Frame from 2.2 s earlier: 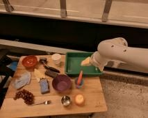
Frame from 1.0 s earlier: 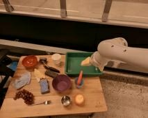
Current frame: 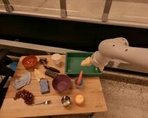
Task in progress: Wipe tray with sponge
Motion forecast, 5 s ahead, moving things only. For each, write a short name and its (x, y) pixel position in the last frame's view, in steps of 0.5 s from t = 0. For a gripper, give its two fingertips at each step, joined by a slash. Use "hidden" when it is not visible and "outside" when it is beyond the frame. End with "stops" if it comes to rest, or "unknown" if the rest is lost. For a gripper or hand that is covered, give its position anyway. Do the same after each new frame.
robot's right gripper: (84, 65)/(101, 69) (72, 66)/(89, 67) (60, 67)/(77, 66) (59, 68)/(75, 67) (45, 70)/(61, 68) (34, 74)/(50, 70) (34, 74)/(50, 70) (24, 78)/(41, 73) (25, 80)/(42, 75) (30, 82)/(46, 78) (31, 82)/(47, 79)

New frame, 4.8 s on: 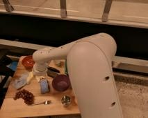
blue sponge: (44, 86) (44, 86) (44, 86) (44, 86) (44, 87) (42, 85) (46, 78) (59, 70) (66, 68) (67, 66) (71, 63)
robot's right gripper: (30, 82)/(46, 78) (34, 84)/(49, 81) (36, 84)/(51, 81) (37, 85)/(51, 83) (41, 85)/(47, 84) (42, 83)/(43, 83) (46, 75)/(47, 75) (61, 66)/(62, 66) (67, 65)/(68, 65) (68, 65)/(69, 65) (72, 57)/(73, 57)

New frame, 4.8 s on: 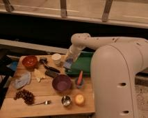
blue sponge: (69, 63) (74, 63) (79, 63) (81, 63) (80, 64) (80, 65) (78, 66) (80, 66) (81, 63) (77, 64) (78, 67)
robot's right gripper: (70, 61)/(71, 61) (76, 55)/(77, 56) (82, 59)/(83, 59) (82, 60)/(83, 60) (81, 62)/(82, 62) (81, 61)/(82, 62) (79, 62)/(79, 62) (82, 64)/(83, 64) (84, 60)/(85, 60) (79, 61)/(80, 61) (80, 64)/(81, 64)

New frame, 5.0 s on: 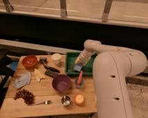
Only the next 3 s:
blue sponge: (78, 67) (78, 63) (76, 63) (76, 65) (78, 62) (74, 63) (77, 67)
robot's right gripper: (80, 64)/(81, 64) (83, 59)/(83, 59) (77, 59)/(78, 60) (78, 63)/(79, 63) (80, 58)/(81, 58) (76, 60)/(77, 60) (78, 64)/(79, 64)

